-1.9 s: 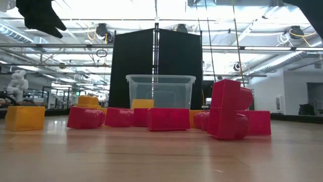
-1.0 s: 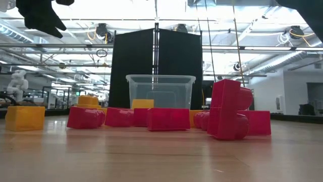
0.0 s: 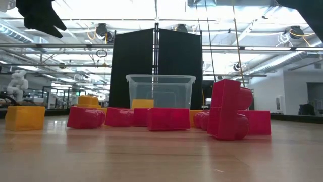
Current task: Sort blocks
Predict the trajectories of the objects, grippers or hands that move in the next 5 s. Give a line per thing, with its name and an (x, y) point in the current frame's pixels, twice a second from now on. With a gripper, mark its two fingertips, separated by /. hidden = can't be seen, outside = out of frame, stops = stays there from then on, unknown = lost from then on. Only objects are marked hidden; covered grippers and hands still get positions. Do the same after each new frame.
yellow block: (142, 109) (142, 109) (142, 109) (142, 109) (142, 109) (142, 109) (142, 109) (142, 109) (146, 109) (150, 109) (153, 109)
robot's right gripper: outside outside outside outside outside outside/(111, 2) (134, 69)/(137, 70) (139, 91)/(140, 90) (141, 108)/(142, 106) (142, 108)/(144, 107) (145, 108)/(145, 108)

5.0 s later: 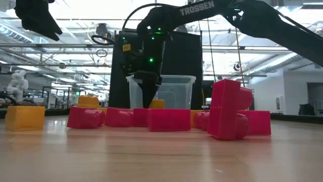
yellow block: (153, 109) (150, 88) (138, 24) (149, 53) (156, 77) (156, 87) (153, 96) (152, 109) stops
robot's right gripper: (145, 108)/(145, 108) (141, 82)/(141, 82) (131, 16)/(131, 16) (140, 43)/(140, 43) (147, 74)/(147, 74) (148, 79)/(148, 80) (148, 79)/(151, 80) (156, 31)/(159, 34) outside/(169, 3) outside/(201, 13) (228, 21)/(202, 42)

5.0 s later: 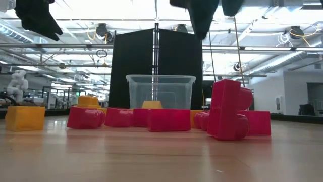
red two-stud block: (229, 110) (229, 110) (229, 110) (229, 110) (229, 110) (227, 98) (224, 82) (221, 67) hidden hidden hidden
robot's right gripper: (228, 21)/(202, 42) (233, 62)/(204, 70) (240, 35)/(214, 50) (226, 49)/(206, 62) (244, 70)/(214, 79) (244, 116)/(212, 112) (223, 116)/(212, 115) (217, 85)/(208, 87) outside outside outside

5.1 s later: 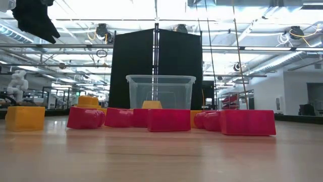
robot's right gripper: outside outside outside outside outside (256, 54)/(233, 69) (245, 105)/(224, 103) (248, 103)/(231, 106) (254, 131)/(238, 127) (250, 132)/(242, 130) (253, 110)/(243, 113)

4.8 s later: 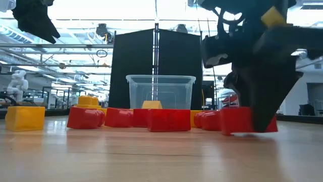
robot's right gripper: (258, 129)/(249, 129) (229, 39)/(222, 49) outside outside outside outside outside outside outside outside outside

